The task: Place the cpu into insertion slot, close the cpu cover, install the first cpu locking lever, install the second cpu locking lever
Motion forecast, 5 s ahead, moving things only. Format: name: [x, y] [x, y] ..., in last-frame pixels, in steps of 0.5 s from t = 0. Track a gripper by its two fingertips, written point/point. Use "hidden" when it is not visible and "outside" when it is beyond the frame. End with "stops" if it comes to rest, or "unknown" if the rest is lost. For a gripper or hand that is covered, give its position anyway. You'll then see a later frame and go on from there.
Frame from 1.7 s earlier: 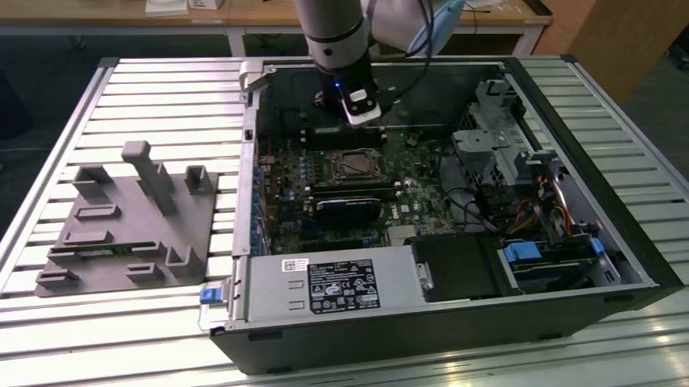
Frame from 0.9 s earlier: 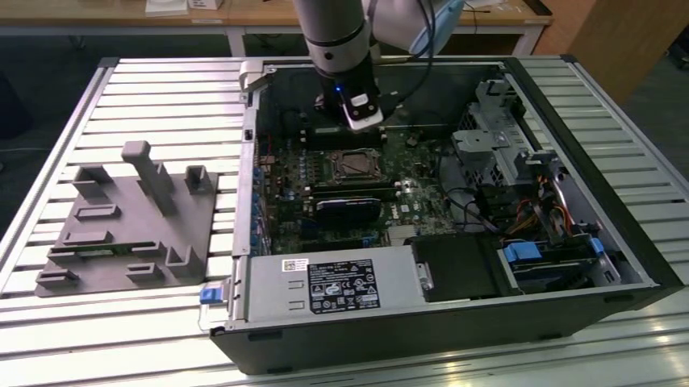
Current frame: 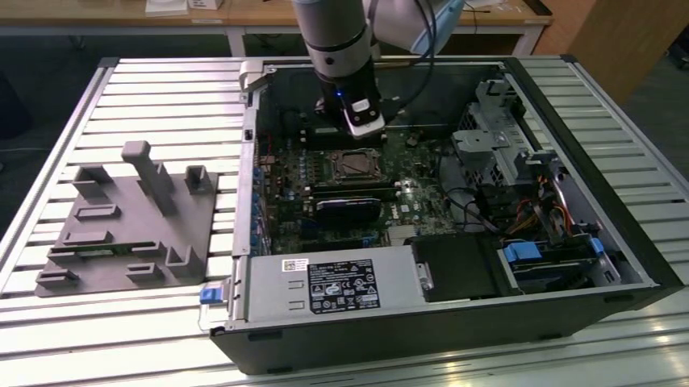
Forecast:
gripper: [363, 147]/[363, 147] [363, 148]/[363, 148] [363, 149]/[363, 148] [362, 151]/[362, 151] [360, 155]/[360, 155] [357, 158]/[356, 158] [353, 160]/[353, 160] stops

